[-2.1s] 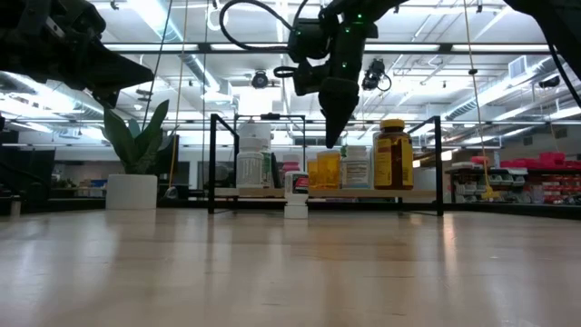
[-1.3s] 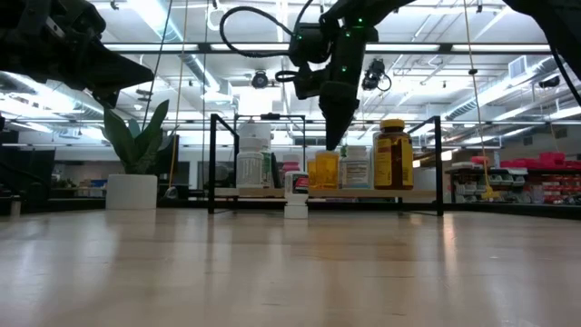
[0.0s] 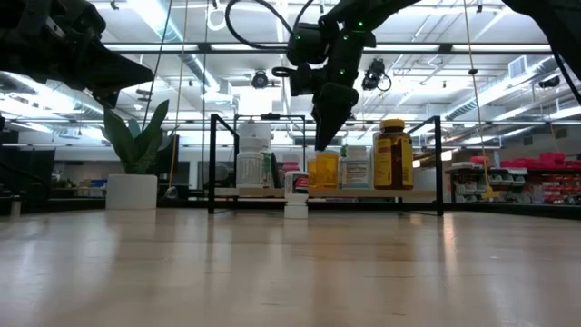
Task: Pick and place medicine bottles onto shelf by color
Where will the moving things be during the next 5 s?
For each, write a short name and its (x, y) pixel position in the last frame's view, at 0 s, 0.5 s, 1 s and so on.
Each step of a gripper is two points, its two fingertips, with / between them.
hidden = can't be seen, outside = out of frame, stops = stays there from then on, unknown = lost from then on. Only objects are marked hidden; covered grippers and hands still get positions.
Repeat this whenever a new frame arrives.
robot's right gripper: (320, 148)/(317, 150) (316, 145)/(315, 146) (305, 125)/(311, 125) (314, 137)/(320, 135) (318, 143)/(325, 140) (320, 145)/(326, 141) (320, 138)/(327, 133) (324, 136)/(332, 131) (323, 136)/(328, 128) (321, 143)/(323, 133) (320, 143)/(321, 132)

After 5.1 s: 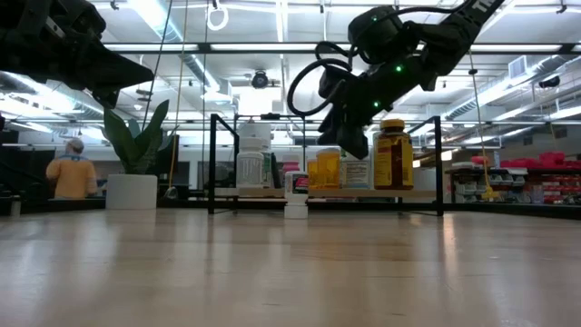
robot's right gripper: (319, 142)/(320, 131) (317, 145)/(318, 135) (319, 150)/(320, 141) (320, 151)/(321, 142) (322, 152)/(323, 142) (323, 153)/(322, 143) stops

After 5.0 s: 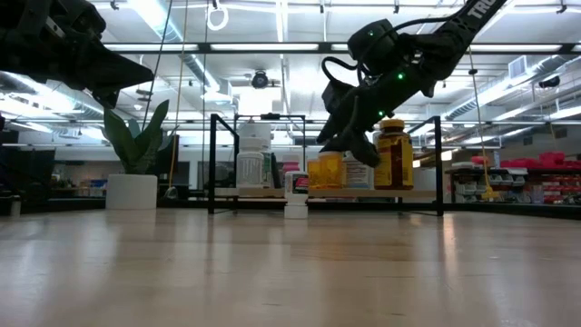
robot's right gripper: (321, 155)/(318, 143) (316, 153)/(317, 145) (321, 155)/(318, 144) (323, 157)/(315, 145) (321, 155)/(316, 142) (319, 141)/(318, 130) (325, 139)/(327, 129) (295, 123)/(295, 118) (317, 129)/(318, 127) (309, 133)/(309, 130) (293, 114)/(289, 118)

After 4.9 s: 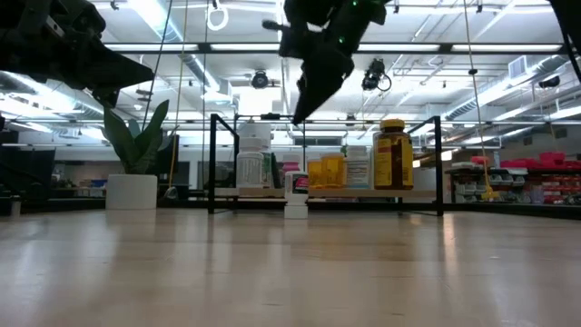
small white bottle with red label: (296, 194) (296, 194) (296, 194) (290, 176) (284, 158) (286, 124) (270, 76) (261, 51) (252, 35) (250, 26) (248, 31)
robot's left gripper: (153, 76)/(152, 74) (154, 77)/(152, 74) (154, 81)/(153, 79) (154, 81)/(153, 79) (154, 81)/(153, 79) (156, 70)/(155, 68) (165, 60)/(163, 54) (183, 75)/(179, 58) (224, 62)/(221, 51) (242, 58)/(244, 46) (245, 48)/(243, 34)
robot's right gripper: (299, 122)/(296, 125) (279, 154)/(279, 153) (294, 185)/(296, 183) (291, 192)/(291, 190) (278, 158)/(279, 158) (281, 116)/(284, 119) (272, 60)/(277, 65) (264, 40)/(269, 47) (260, 23)/(263, 31) stops

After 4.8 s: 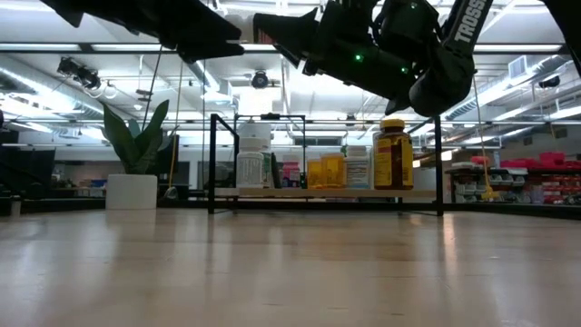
small white bottle with red label: (249, 30) (248, 34) (248, 35) (246, 44) (244, 59) (244, 66) (251, 84) (269, 118) (287, 152) (286, 168) (286, 168)
robot's left gripper: (244, 52)/(242, 37) (246, 44)/(245, 32) (246, 43)/(244, 33) (243, 51)/(242, 41) (238, 64)/(236, 56) (237, 67)/(236, 59) (246, 87)/(249, 81) (277, 129)/(281, 130) (285, 150)/(289, 152) (282, 157)/(284, 159) (281, 162)/(281, 163)
robot's right gripper: (258, 19)/(260, 27) (257, 23)/(259, 30) (255, 26)/(258, 35) (253, 33)/(259, 45) (255, 37)/(260, 52) (260, 24)/(265, 40) (300, 25)/(307, 38) (328, 29)/(333, 40) outside/(381, 8) outside/(391, 11) outside/(391, 11)

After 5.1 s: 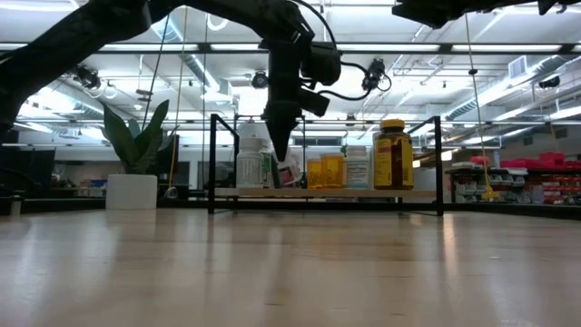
small white bottle with red label: (286, 168) (295, 147) (304, 126) (313, 110) (319, 100) (321, 95) (307, 108) (289, 145) (288, 160) (287, 167) (285, 169)
robot's left gripper: (281, 160)/(281, 161) (279, 156)/(276, 158) (288, 127)/(286, 128) (306, 107)/(305, 107) (316, 93)/(315, 93) (317, 90)/(316, 91) (307, 98)/(307, 98) (287, 139)/(288, 140) (287, 156)/(287, 157) (280, 162)/(279, 162) (283, 164)/(282, 164)
robot's right gripper: outside/(390, 11) (391, 32)/(386, 40) (368, 75)/(358, 76) (330, 103)/(337, 94) (326, 101)/(331, 93) (326, 101)/(332, 94) (337, 96)/(344, 87) (376, 66)/(380, 62) (387, 47)/(389, 48) stops

